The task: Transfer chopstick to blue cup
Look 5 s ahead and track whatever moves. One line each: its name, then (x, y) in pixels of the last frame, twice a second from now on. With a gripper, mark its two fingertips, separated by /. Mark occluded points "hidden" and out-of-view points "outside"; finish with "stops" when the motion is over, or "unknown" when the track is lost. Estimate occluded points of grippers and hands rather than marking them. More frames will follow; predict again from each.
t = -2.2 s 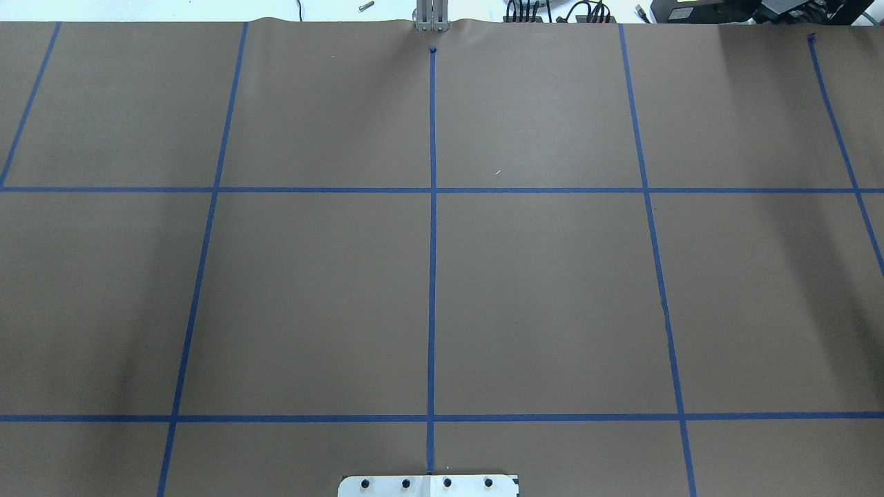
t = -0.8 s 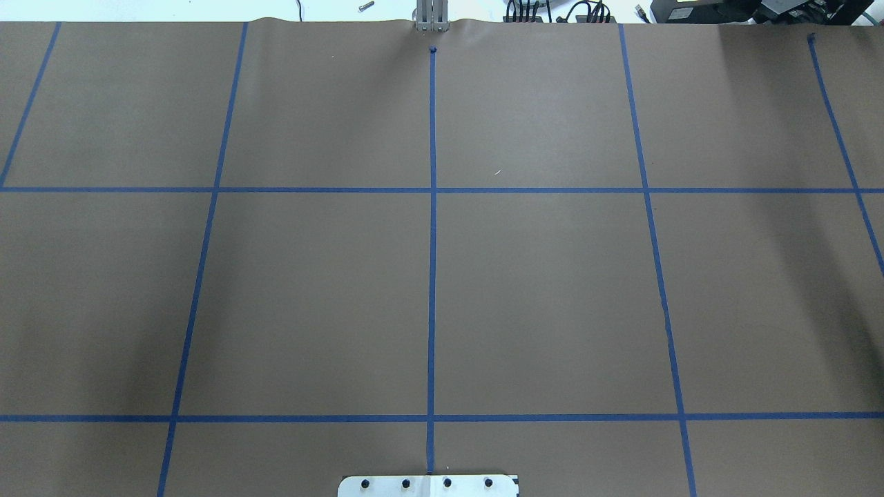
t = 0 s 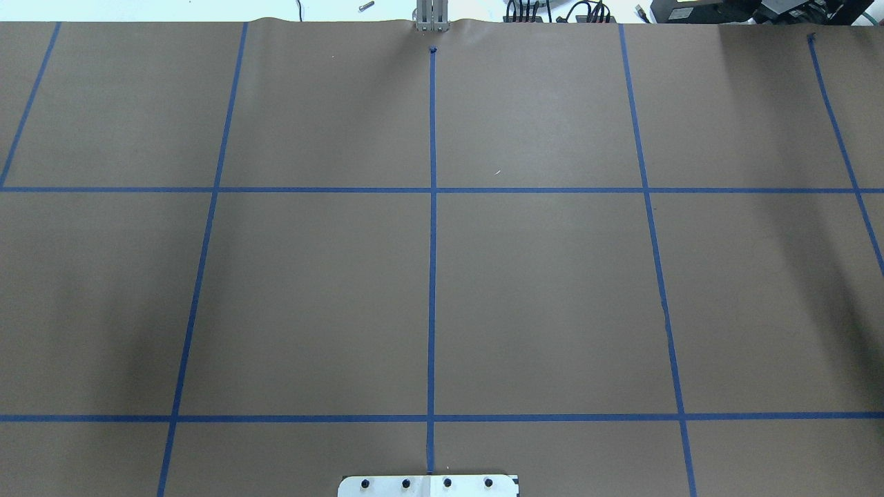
robot's left gripper: outside outside outside outside outside outside outside outside outside outside (75, 155)/(78, 155)

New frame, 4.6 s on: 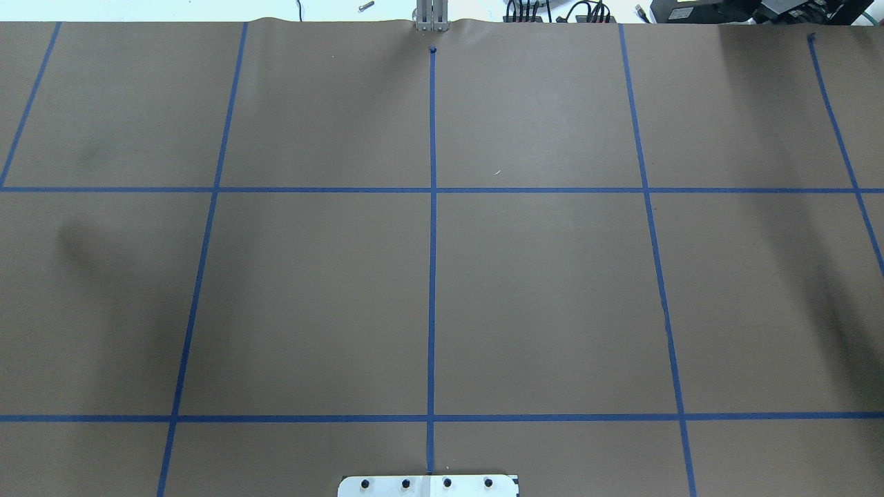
blue cup: hidden hidden (315, 239) (393, 257) (430, 273) (433, 281) stops
robot's left gripper: outside (108, 160)/(111, 160) (297, 219)/(300, 219) (430, 248)/(433, 248) (455, 270)/(458, 270) (457, 277)/(460, 277) (455, 279)/(458, 279) (444, 279)/(469, 277) (428, 275)/(490, 272) (333, 227)/(398, 235) (144, 134)/(206, 157)

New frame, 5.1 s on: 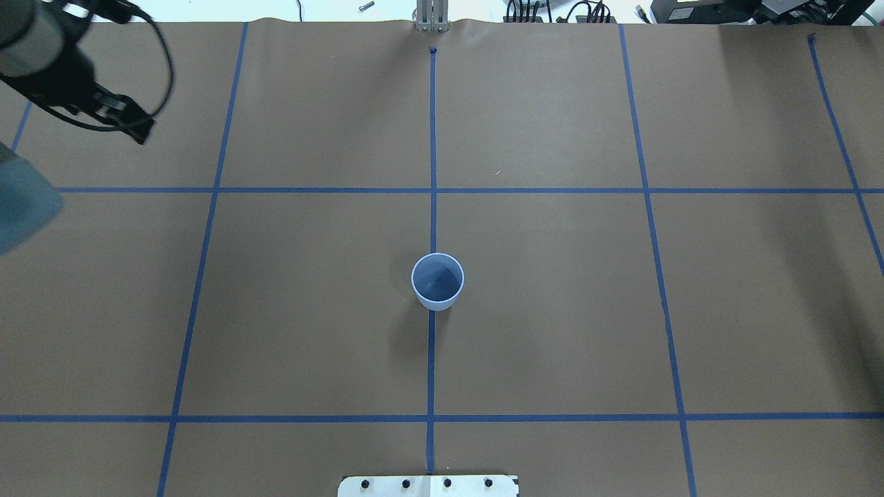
robot's left gripper: (74, 108)/(136, 136) outside outside outside outside outside stops

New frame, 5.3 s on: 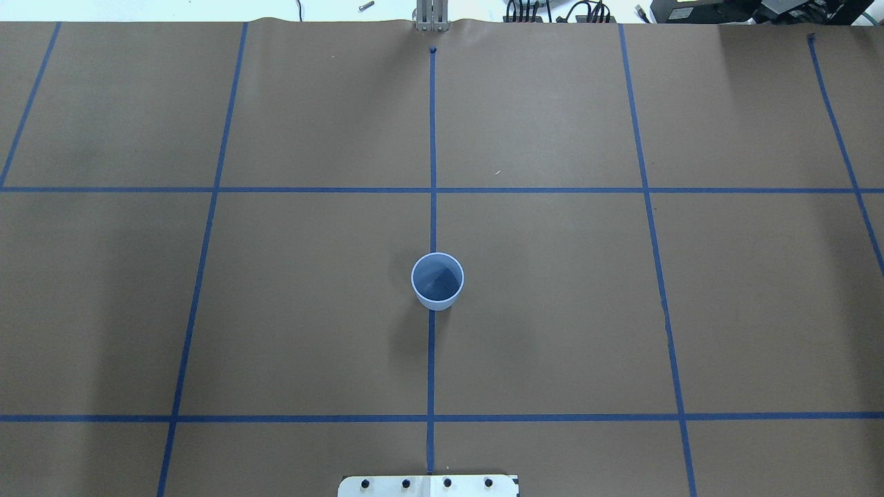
pink chopstick: hidden hidden hidden hidden (859, 88) (691, 113) (602, 156) (512, 198) (493, 227) (492, 252) (489, 271)
robot's right gripper: outside outside outside outside outside (759, 107)/(760, 102) (613, 163)/(614, 157) (552, 200)/(553, 194) (537, 232)/(538, 225) (537, 259)/(538, 252) (533, 272)/(533, 265)

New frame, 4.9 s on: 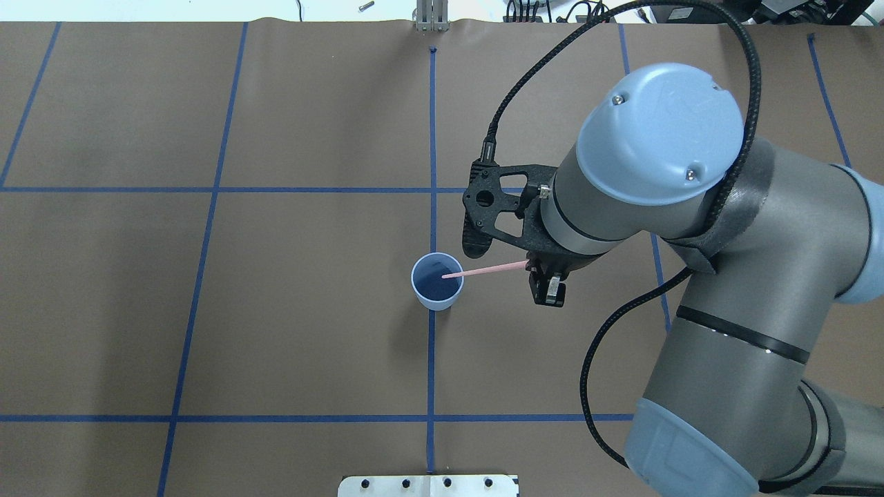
pink chopstick: (492, 269) (482, 275) (472, 279) (462, 289) stops
robot's right gripper: (535, 269)/(536, 262) (526, 277)/(526, 271) (514, 285)/(514, 269) (509, 296)/(509, 261) (491, 285)/(495, 214) (547, 186)/(564, 118) (667, 101)/(692, 39) (752, 80)/(785, 20) outside outside outside

